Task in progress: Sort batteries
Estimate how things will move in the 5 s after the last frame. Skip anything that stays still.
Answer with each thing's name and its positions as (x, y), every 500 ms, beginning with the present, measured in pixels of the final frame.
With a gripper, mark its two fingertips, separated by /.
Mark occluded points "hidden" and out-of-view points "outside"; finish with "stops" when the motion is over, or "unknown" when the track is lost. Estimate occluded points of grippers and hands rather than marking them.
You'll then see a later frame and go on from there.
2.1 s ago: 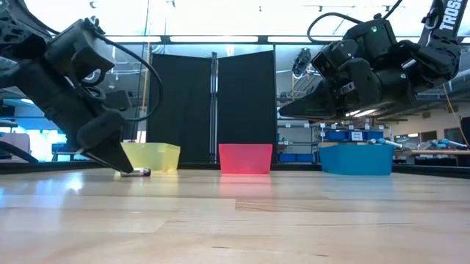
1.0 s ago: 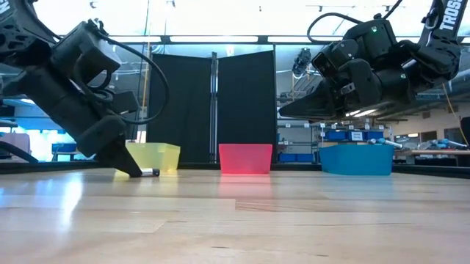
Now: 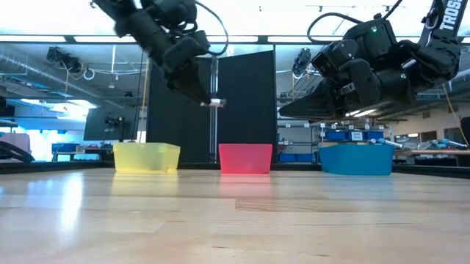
small cylindrical battery: (213, 103) (224, 131) hidden hidden hidden hidden hidden hidden hidden hidden hidden
robot's left gripper: (206, 105)/(207, 104) (221, 133)/(222, 132) (239, 147)/(240, 147) (238, 155)/(239, 154) (235, 162)/(236, 162) (234, 162)/(235, 162) (235, 162)/(236, 162) (233, 163)/(234, 163) (231, 163)/(232, 164) (240, 149)/(241, 149) (251, 143)/(251, 143)

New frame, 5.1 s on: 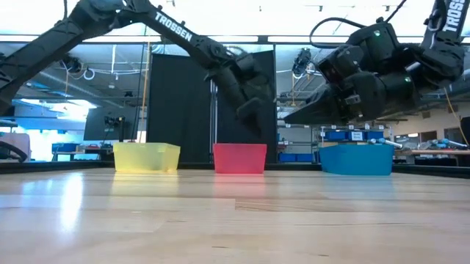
robot's left gripper: (259, 137)/(259, 137) (273, 109)/(273, 109) (241, 74)/(241, 74) (214, 74)/(214, 74) (189, 74)/(189, 74) (176, 74)/(176, 74) (174, 74)/(174, 74) (150, 70)/(150, 70) (132, 70)/(132, 70) (132, 84)/(132, 84) (133, 79)/(132, 79)
robot's right gripper: (285, 119)/(285, 119) (304, 109)/(304, 109) (322, 104)/(322, 104) (326, 105)/(326, 105) (335, 102)/(335, 102) (338, 100)/(338, 100) (339, 102)/(339, 102) (339, 103)/(339, 103) (340, 105)/(340, 105) (341, 98)/(341, 99) (354, 94)/(354, 94)

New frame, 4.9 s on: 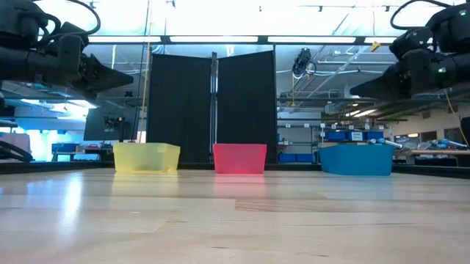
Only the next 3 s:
robot's right gripper: (350, 93)/(350, 93) (356, 96)/(356, 96) (355, 100)/(355, 100) (356, 93)/(356, 93) (355, 105)/(355, 106) stops

